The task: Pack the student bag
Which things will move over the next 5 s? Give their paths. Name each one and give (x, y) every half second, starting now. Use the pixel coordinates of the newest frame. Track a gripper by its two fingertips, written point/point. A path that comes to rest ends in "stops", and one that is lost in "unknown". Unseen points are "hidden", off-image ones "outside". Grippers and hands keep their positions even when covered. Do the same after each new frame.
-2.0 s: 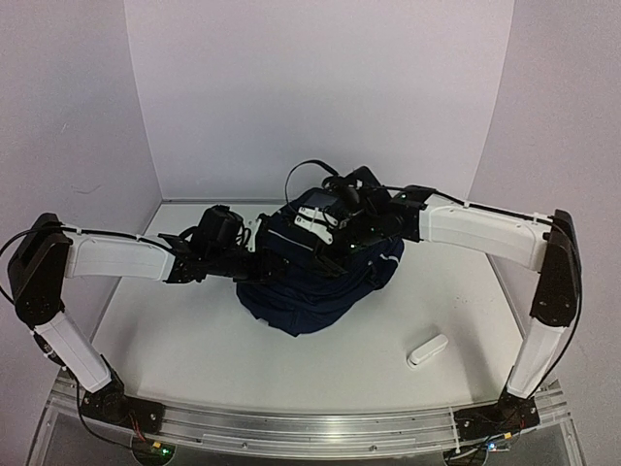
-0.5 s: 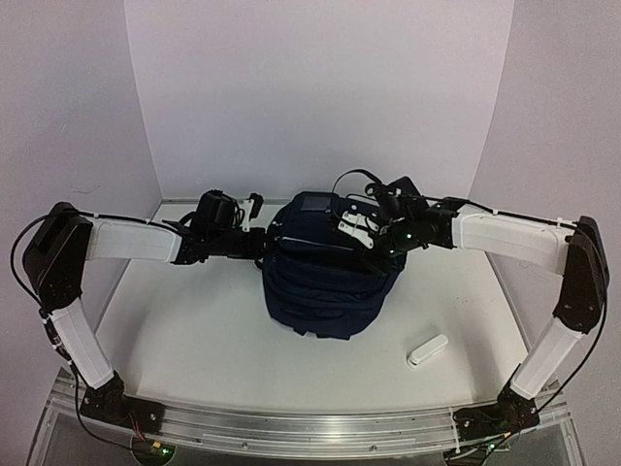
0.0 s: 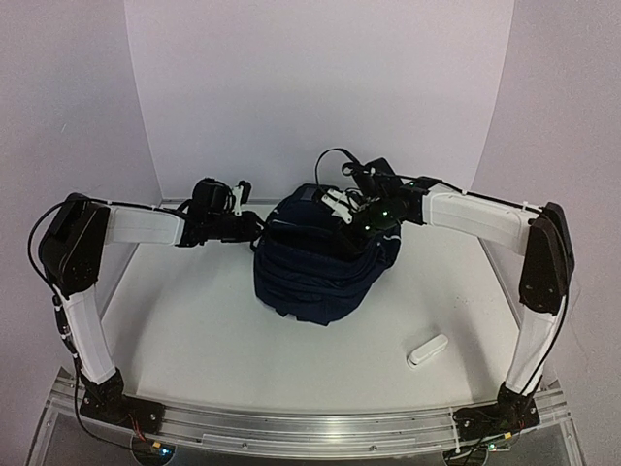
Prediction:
white oblong case: (428, 350) (428, 350) (428, 350) (428, 350) (426, 350) (422, 351) (385, 352) (350, 353) stops
left gripper: (268, 224)/(268, 227) (257, 225)/(257, 229) (298, 269)/(293, 278) (336, 309)/(327, 322) (333, 296)/(323, 310) (329, 284)/(319, 299) (301, 272)/(296, 282) (276, 261)/(275, 267) (306, 283)/(296, 290) (359, 322)/(333, 331) (366, 352)/(346, 362)
right gripper: (336, 249)/(351, 259) (349, 258)/(367, 267) (400, 299)/(411, 305) (446, 338)/(452, 342) (436, 343)/(442, 352) (425, 347)/(431, 361) (383, 352)/(386, 367) (344, 354)/(346, 369) (366, 303)/(377, 306) (413, 254)/(415, 257) (418, 247)/(420, 250)

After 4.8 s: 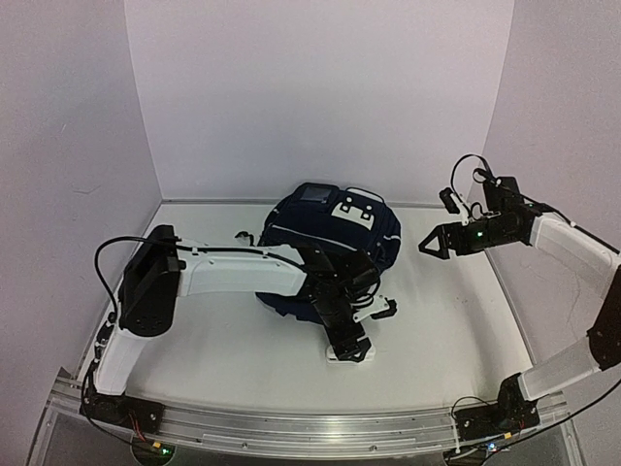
white oblong case: (350, 353) (350, 353) (349, 353) (334, 318) (299, 283) (279, 271) (276, 268) (272, 265) (282, 256) (304, 243) (319, 234)
left gripper: (369, 350)/(343, 360) (362, 354)/(349, 364) (355, 353)/(350, 364) (341, 315)/(339, 327) (309, 280)/(308, 287) (292, 268)/(291, 273) (288, 264)/(287, 269) (283, 259)/(283, 264) (291, 250)/(290, 256) (310, 237)/(307, 246) (323, 228)/(319, 239)
right gripper: (418, 247)/(420, 250) (417, 247)/(419, 250) (416, 248)/(417, 252) (405, 248)/(407, 252) (367, 243)/(372, 249) (342, 236)/(348, 243) (332, 229)/(337, 235) (323, 223)/(326, 226) stops

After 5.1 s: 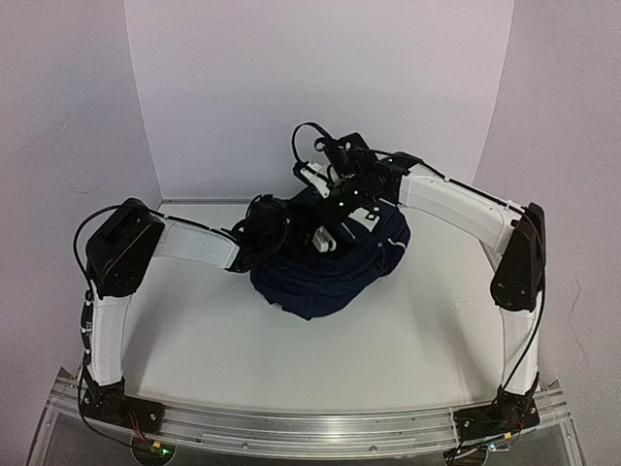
navy backpack: (329, 251) (324, 256) (323, 256) (323, 255) (324, 255) (331, 258) (344, 258) stops
white oblong case: (319, 236) (315, 241) (319, 241) (322, 239) (327, 236) (341, 243) (359, 245) hidden hidden hidden hidden
left gripper: (323, 229)/(319, 240) (320, 233)/(316, 244) (319, 229)/(312, 249) (318, 223)/(312, 245) (302, 219)/(297, 237) (274, 216)/(273, 221) (277, 232)/(276, 238) (282, 235)/(279, 250) (297, 230)/(293, 245) (301, 244)/(296, 253) (298, 239)/(294, 247)
right gripper: (322, 217)/(325, 219) (319, 217)/(322, 220) (319, 216)/(322, 219) (320, 213)/(323, 216) (326, 216)/(329, 219) (349, 232)/(352, 235) (372, 241)/(375, 244) (375, 252)/(377, 255) (375, 255)/(377, 258) stops

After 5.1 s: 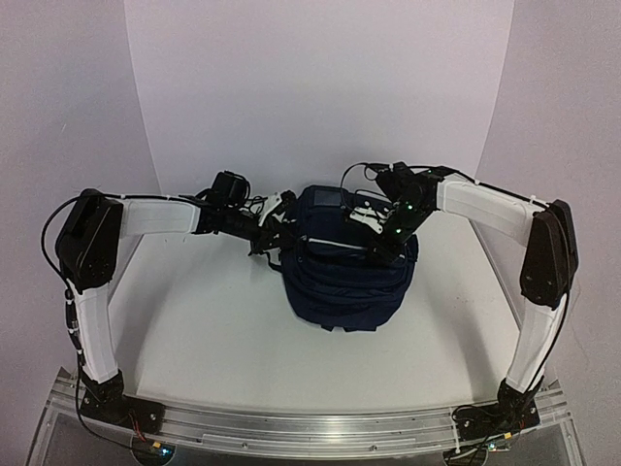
navy backpack: (347, 258) (347, 258) (347, 259) (344, 262) (340, 267) (338, 270) (336, 270) (332, 270) (328, 270) (334, 270) (335, 270)
left gripper: (298, 238)/(294, 246) (301, 242)/(298, 248) (301, 248)/(298, 253) (300, 260)/(298, 264) (300, 272)/(298, 274) (304, 279)/(302, 284) (303, 278)/(301, 284) (297, 272)/(295, 277) (290, 266)/(290, 270) (301, 270)/(301, 274) (308, 275)/(308, 279)
right gripper: (375, 260)/(377, 263) (375, 260)/(377, 263) (373, 261)/(376, 264) (370, 265)/(373, 268) (367, 270)/(370, 273) (364, 272)/(367, 275) (355, 271)/(358, 274) (342, 270)/(345, 273) (330, 269)/(333, 272) (354, 256)/(363, 262) (370, 265)/(377, 270)

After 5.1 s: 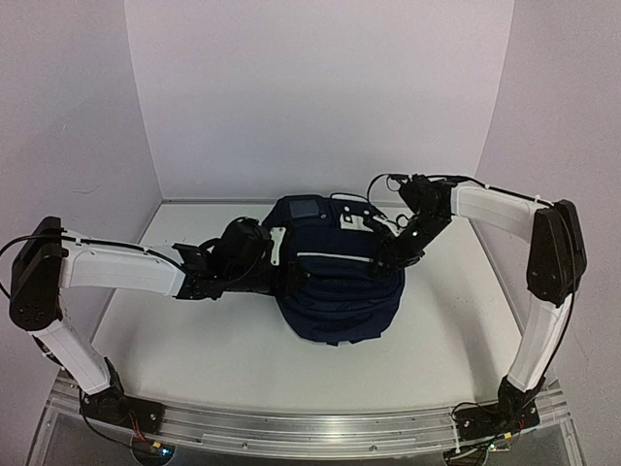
navy backpack: (335, 270) (334, 270) (334, 270) (334, 270) (334, 270) (332, 265) (330, 256) stops
left gripper: (310, 277)/(310, 281) (328, 286)/(327, 291) (346, 290)/(345, 296) (337, 278)/(336, 283) (327, 265)/(326, 271) (308, 258)/(307, 264) (281, 248)/(281, 253) (282, 252)/(282, 257) stops
right gripper: (374, 269)/(379, 274) (363, 279)/(367, 281) (359, 278)/(363, 281) (350, 285)/(355, 290) (341, 292)/(347, 298) (342, 289)/(353, 302) (349, 278)/(368, 302) (350, 270)/(371, 295) (349, 268)/(371, 293) (352, 273)/(370, 295) (354, 278)/(370, 298)

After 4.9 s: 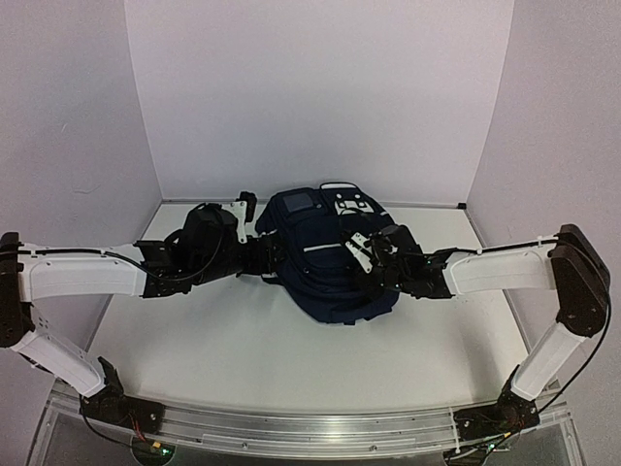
navy backpack: (330, 252) (330, 252) (332, 252) (332, 252) (332, 252) (332, 254) (331, 256) (330, 257) (327, 258) (320, 262) (313, 265)
left gripper: (286, 252)/(286, 257) (291, 259)/(283, 275) (308, 271)/(275, 288) (323, 274)/(284, 283) (320, 271)/(298, 278) (320, 262)/(305, 271) (322, 253)/(306, 265) (325, 250)/(307, 264) (321, 253)/(303, 267) (311, 261)/(288, 275) (300, 270)/(273, 283)
right gripper: (354, 278)/(370, 298) (359, 272)/(374, 292) (377, 249)/(389, 266) (371, 259)/(381, 268) (371, 262)/(381, 270) (368, 260)/(378, 268) (361, 257)/(371, 267) (356, 256)/(368, 268) (353, 257)/(367, 271) (348, 265)/(360, 277) (342, 273)/(353, 282)

